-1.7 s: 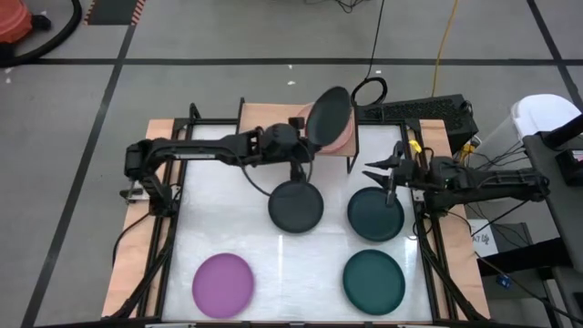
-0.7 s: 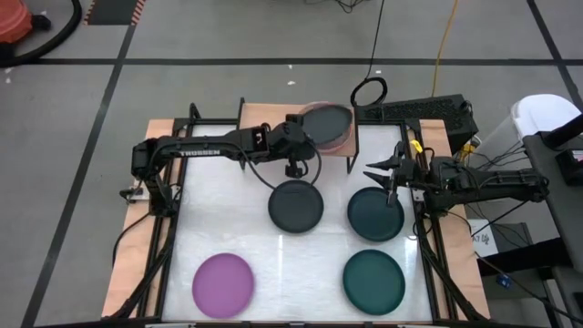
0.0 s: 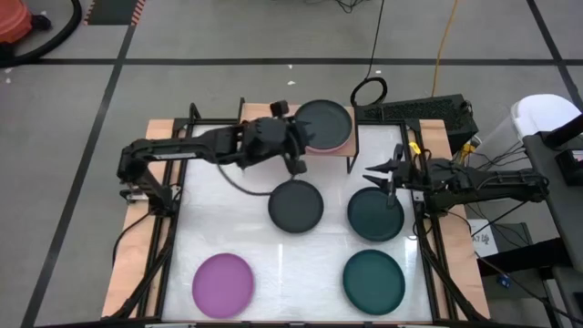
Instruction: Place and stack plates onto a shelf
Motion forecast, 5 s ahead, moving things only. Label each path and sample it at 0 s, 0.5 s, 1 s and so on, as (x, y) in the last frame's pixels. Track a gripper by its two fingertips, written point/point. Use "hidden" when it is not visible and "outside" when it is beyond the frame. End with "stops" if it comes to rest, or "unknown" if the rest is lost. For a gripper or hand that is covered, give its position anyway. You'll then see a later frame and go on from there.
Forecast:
robot's left gripper: (310, 122)/(313, 132) (279, 156)/(284, 165) (271, 165)/(275, 173) stops
robot's right gripper: (363, 176)/(364, 170) (365, 181)/(365, 175) (361, 183)/(361, 177) (348, 204)/(349, 198) (348, 221)/(350, 216) (349, 222)/(351, 217) (348, 226)/(350, 221) (351, 227)/(353, 223) (356, 223)/(358, 218) stops

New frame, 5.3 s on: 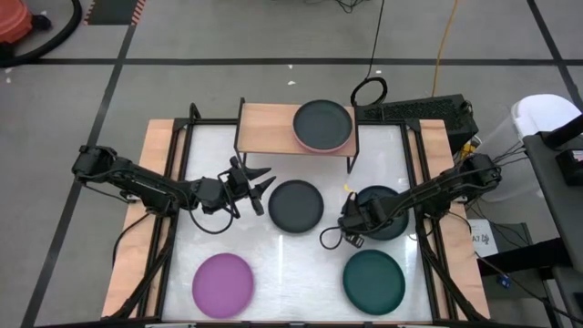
dark teal plate: (380, 213) (375, 216) (375, 215) (361, 209) (345, 195) (316, 148) (276, 102) (261, 111) (264, 115) (267, 119) (268, 120)
robot's left gripper: (272, 169)/(276, 177) (272, 169)/(276, 177) (272, 169)/(276, 177) (272, 169)/(276, 177) (271, 169)/(276, 177) (249, 164)/(254, 172) (241, 163)/(246, 170) (229, 161)/(235, 167) stops
robot's right gripper: (358, 222)/(361, 218) (351, 225)/(353, 220) (349, 226)/(351, 222) (353, 223)/(353, 223) (342, 222)/(342, 222) (324, 179)/(324, 179) (279, 135)/(279, 135) (262, 140)/(262, 140) (267, 149)/(267, 149) (268, 147)/(269, 144) (267, 144)/(269, 137)

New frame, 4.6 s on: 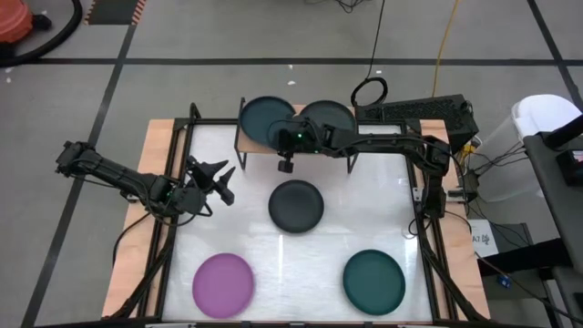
dark gray plate: (295, 206) (295, 206) (295, 206) (295, 206) (295, 206) (293, 200) (285, 169) (276, 138) (269, 113) stops
robot's left gripper: (229, 161)/(236, 167) (230, 161)/(236, 166) (253, 179)/(257, 186) (284, 200)/(286, 209) (293, 227)/(291, 236) (290, 231)/(289, 239) (290, 227)/(290, 230) (286, 193)/(286, 193) (270, 143)/(270, 143) (264, 133)/(265, 138) (274, 133)/(277, 141)
robot's right gripper: (269, 145)/(270, 141) (268, 143)/(270, 136) (314, 154)/(315, 146) (349, 185)/(349, 177) (361, 187)/(360, 179) stops

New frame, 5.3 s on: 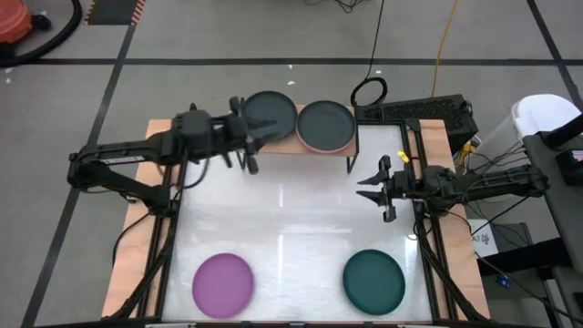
green plate: (373, 282) (373, 282) (373, 282) (373, 282) (373, 282) (374, 281) (375, 280) (360, 259) (334, 224) (307, 175) (283, 124)
robot's left gripper: (278, 122)/(281, 132) (275, 162)/(276, 171) (270, 180)/(270, 189) (270, 181)/(271, 190) (271, 182)/(272, 191) (272, 184)/(272, 192) (272, 185)/(273, 193) (272, 184)/(273, 193) (273, 178)/(275, 186) (255, 165)/(257, 173) (249, 182)/(250, 191)
robot's right gripper: (357, 191)/(356, 184) (354, 197)/(354, 190) (349, 207)/(348, 200) (360, 242)/(357, 236) (363, 253)/(360, 247) (363, 253)/(360, 247) (362, 250)/(362, 250) (360, 249)/(360, 249) (338, 207)/(338, 207) (327, 153)/(327, 153) (304, 91)/(304, 91)

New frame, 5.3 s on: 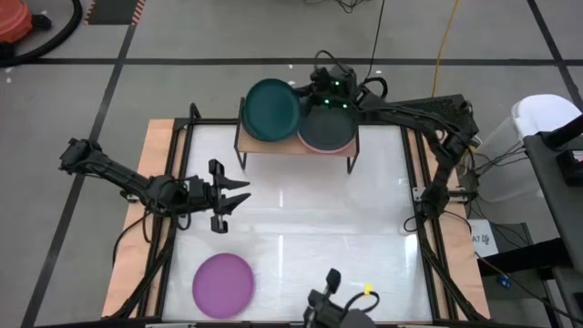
purple plate: (223, 285) (223, 285) (223, 285) (223, 285) (223, 285) (223, 285) (223, 285) (223, 285) (239, 281) (260, 229) (271, 118)
robot's left gripper: (250, 184)/(251, 194) (251, 182)/(253, 192) (275, 193)/(276, 203) (293, 192)/(296, 201) (276, 221)/(276, 229) (253, 249)/(253, 257) (240, 253)/(239, 260) (238, 256)/(237, 263) (240, 259)/(240, 259) (262, 217)/(262, 218) (246, 103)/(246, 103)
robot's right gripper: (294, 88)/(294, 88) (294, 84)/(296, 82) (315, 119)/(315, 113) (345, 177)/(345, 170) (354, 182)/(353, 175) (352, 183)/(351, 176) (350, 184)/(349, 177) (350, 184)/(349, 177) (350, 184)/(349, 177) (350, 184)/(349, 177) (350, 179)/(350, 172)

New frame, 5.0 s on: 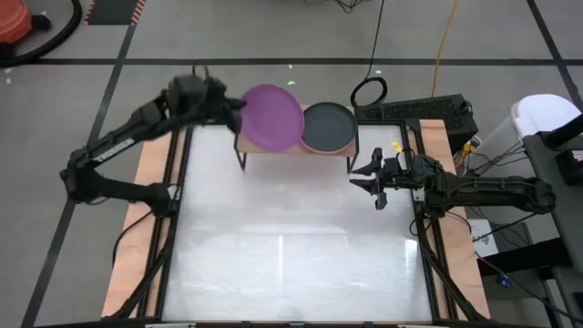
purple plate: (271, 118) (271, 104) (271, 105) (270, 106) stops
robot's left gripper: (246, 103)/(246, 103) (244, 94)/(245, 94) (247, 92)/(248, 93) (244, 90)/(247, 91) (249, 83)/(252, 85) (247, 85)/(250, 87) (241, 85)/(244, 88) (232, 120)/(234, 124) (223, 159)/(224, 163) (211, 163)/(211, 168) (225, 170)/(225, 175)
robot's right gripper: (350, 179)/(350, 172) (349, 178)/(349, 171) (349, 179)/(349, 172) (349, 179)/(349, 172) (349, 179)/(349, 172) (349, 180)/(349, 173) (348, 182)/(349, 176) (362, 180)/(362, 172) (377, 177)/(377, 170) (379, 178)/(379, 171) (375, 183)/(375, 176)

